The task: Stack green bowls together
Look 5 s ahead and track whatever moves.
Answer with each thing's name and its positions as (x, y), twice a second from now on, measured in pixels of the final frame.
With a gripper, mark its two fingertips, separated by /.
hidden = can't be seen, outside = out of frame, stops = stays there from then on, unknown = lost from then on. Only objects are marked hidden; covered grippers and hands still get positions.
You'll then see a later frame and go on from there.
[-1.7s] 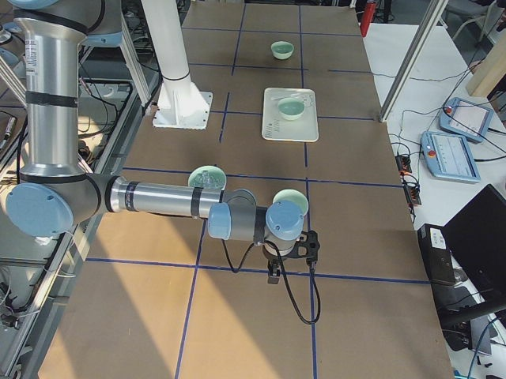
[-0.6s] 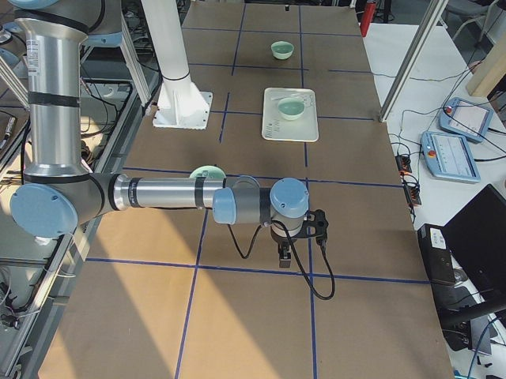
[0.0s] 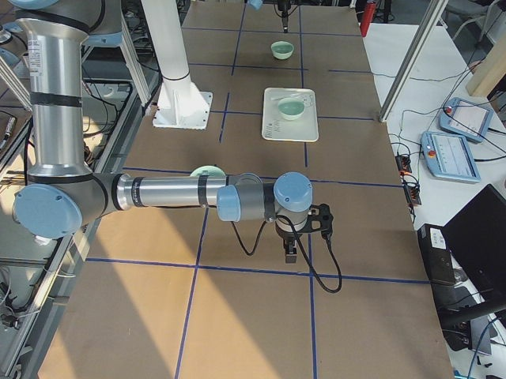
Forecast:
small green bowl: (282, 51) (282, 51) (282, 51) (284, 49) (288, 44) (291, 40) (296, 43) (300, 47) (301, 61) (298, 79) (295, 91)
small green bowl: hidden hidden hidden (290, 205) (290, 205) (290, 205) (290, 205) (290, 205) (291, 202) (293, 198) (295, 192)
robot's left gripper: (285, 28)/(285, 34) (283, 38)/(283, 45) (282, 42)/(282, 48) (282, 47)/(282, 48) (281, 43)/(281, 43) (288, 37)/(288, 37) (294, 37)/(294, 38) (296, 43)/(296, 43) (294, 56)/(295, 56) (292, 74)/(292, 74) (286, 91)/(287, 91)
robot's right gripper: (288, 228)/(289, 256) (295, 220)/(295, 247) (297, 215)/(297, 241) (301, 213)/(302, 238) (305, 211)/(307, 236) (308, 205)/(309, 229) (299, 206)/(300, 228) (290, 212)/(292, 233) (290, 220)/(290, 227) (292, 215)/(292, 216) (300, 207)/(300, 208)

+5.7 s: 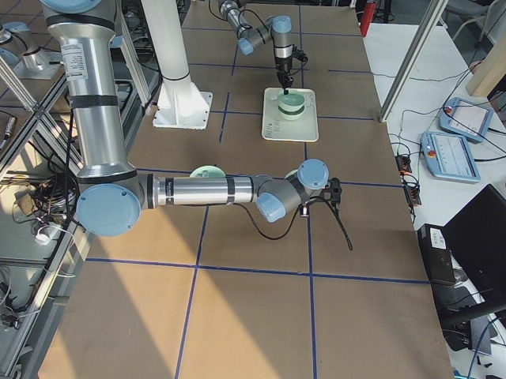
small green bowl: (299, 186) hidden hidden hidden (294, 98) (292, 101) stops
robot's left gripper: (285, 95)/(285, 95) (287, 90)/(293, 94) (292, 75)/(298, 82) (296, 52)/(299, 60) (303, 35)/(305, 43) (306, 25)/(307, 33) (306, 24)/(307, 32) (306, 24)/(307, 32) (306, 24)/(307, 32) (306, 13)/(306, 20) outside/(301, 6)
robot's right gripper: (302, 203)/(302, 205) (304, 195)/(304, 197) (306, 159)/(306, 160) (299, 124)/(299, 125) (293, 108)/(293, 109) (294, 104)/(294, 105) (292, 106)/(292, 107) (292, 101)/(291, 110) (300, 97)/(297, 113) (299, 117)/(300, 133) (297, 150)/(302, 167)

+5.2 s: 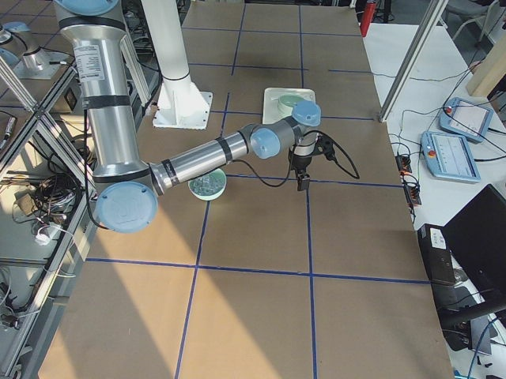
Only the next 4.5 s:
robot's left gripper: outside/(297, 2) outside/(288, 2) outside/(282, 1) stops
robot's right gripper: (294, 169)/(300, 188) (286, 213)/(293, 237) (280, 242)/(287, 270) (276, 251)/(280, 281) (276, 250)/(277, 280) (277, 247)/(278, 277) stops

